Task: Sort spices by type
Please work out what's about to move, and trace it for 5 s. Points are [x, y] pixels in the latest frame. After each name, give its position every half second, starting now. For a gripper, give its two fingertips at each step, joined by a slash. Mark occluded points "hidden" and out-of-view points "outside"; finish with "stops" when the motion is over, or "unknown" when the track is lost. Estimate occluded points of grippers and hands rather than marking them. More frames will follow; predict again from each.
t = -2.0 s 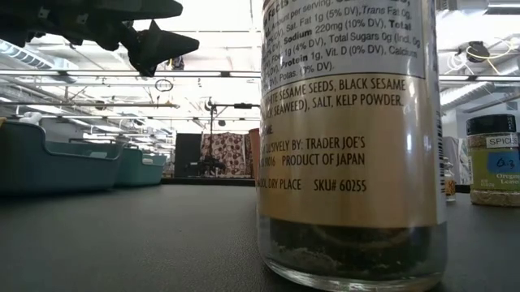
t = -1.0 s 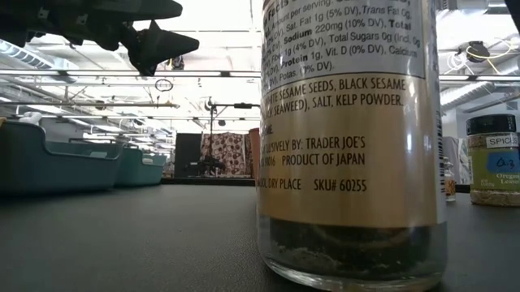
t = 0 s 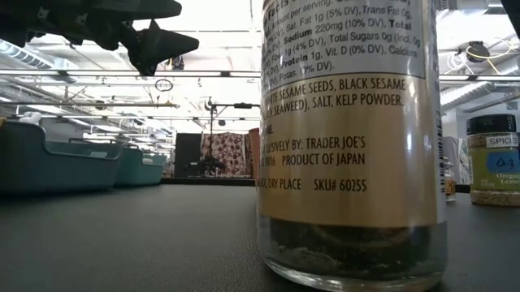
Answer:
left gripper: [181, 8]/[198, 44] [181, 8]/[198, 44] [181, 8]/[198, 44] [181, 8]/[198, 44] [181, 8]/[198, 44] [171, 3]/[190, 41] [166, 3]/[185, 39] [161, 3]/[180, 38] stops

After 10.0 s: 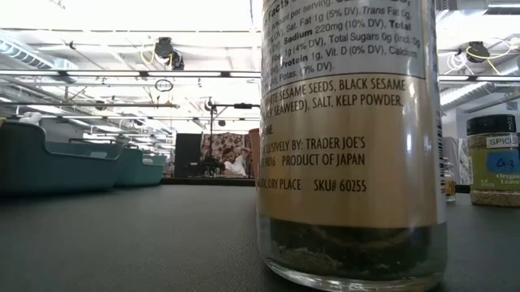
small glass spice jar with cork lid: hidden hidden hidden hidden hidden hidden hidden hidden [201, 55] [174, 79] [148, 71]
left gripper: outside outside [140, 0]/[162, 5] [141, 0]/[163, 5] [141, 0]/[163, 5] [141, 0]/[163, 5] [141, 0]/[163, 5] [141, 0]/[163, 5] [126, 12]/[146, 29] [140, 56]/[146, 61] [140, 51]/[154, 67]
right gripper: outside outside outside outside outside outside outside outside [200, 33]/[223, 55] [172, 61]/[195, 79] [145, 52]/[169, 71]

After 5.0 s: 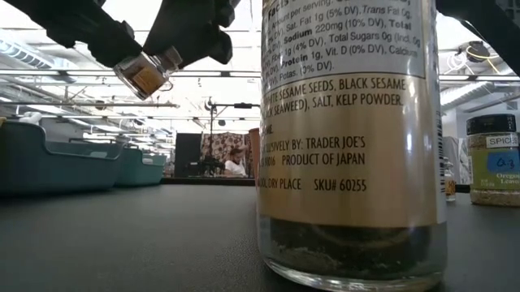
small glass spice jar with cork lid: [148, 71] [136, 62] [139, 64] [145, 62] [140, 39] [119, 81] [112, 105] [99, 129] [94, 147] [90, 157] [87, 161]
left gripper: [140, 51]/[154, 67] [141, 55]/[158, 76] [145, 61]/[158, 77] [149, 63]/[160, 75] [153, 39]/[151, 48] [136, 80]/[124, 85] [130, 107]/[115, 111] [117, 132]/[101, 134] [110, 151]/[93, 152] [110, 160]/[89, 160] [111, 163]/[85, 163]
right gripper: [145, 52]/[169, 71] [130, 41]/[158, 62] [133, 45]/[161, 64] [141, 37]/[168, 60] [229, 45]/[266, 45] outside [378, 20]/[398, 32] stops

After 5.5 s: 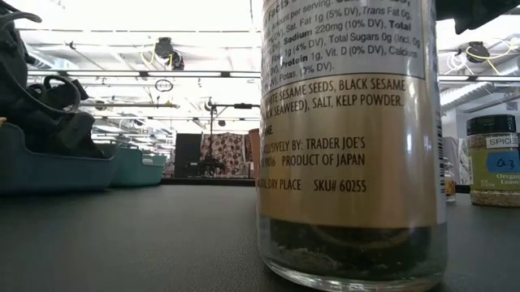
left gripper: [112, 166]/[81, 166] [121, 129]/[102, 133] [130, 91]/[123, 101] [132, 111]/[126, 117] [134, 131]/[129, 132] [136, 151]/[132, 148] [185, 87]/[182, 86] [209, 53]/[205, 52] [230, 103]/[226, 102] [254, 128]/[248, 128] [278, 142]/[270, 142]
right gripper: [378, 20]/[398, 32] [378, 20]/[398, 32] [378, 20]/[398, 32] [376, 22]/[397, 34] [375, 24]/[395, 36] [374, 26]/[394, 37] [370, 37]/[391, 47] [373, 37]/[393, 47] [374, 36]/[394, 47] [356, 59]/[374, 67] [333, 88]/[349, 92]

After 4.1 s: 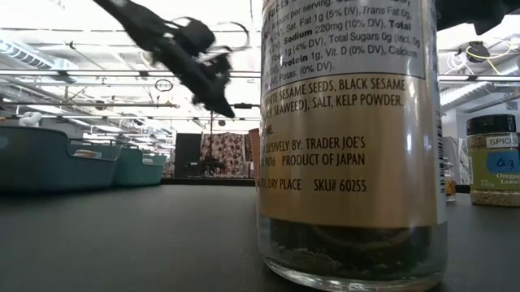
large glass sesame seasoning jar with gold label: [351, 134] [351, 134] [351, 134] [351, 134] [351, 134] [384, 134] [417, 134] [433, 134] stops
flat black tool: hidden hidden hidden hidden hidden [118, 31] [142, 40] [171, 52] [156, 42] [146, 8] hidden
left gripper: [234, 117]/[230, 116] [258, 131]/[252, 130] [278, 143]/[269, 143] [280, 150]/[265, 150] [279, 157]/[263, 157] [278, 161]/[263, 161] [279, 161]/[264, 161] [280, 161]/[265, 161] [279, 160]/[265, 160] [275, 147]/[262, 147] [251, 111]/[243, 110]
right gripper: [374, 36]/[394, 47] [351, 65]/[369, 72] [332, 88]/[349, 93] [328, 90]/[345, 95] [327, 91]/[343, 96] [327, 92]/[342, 97] stops

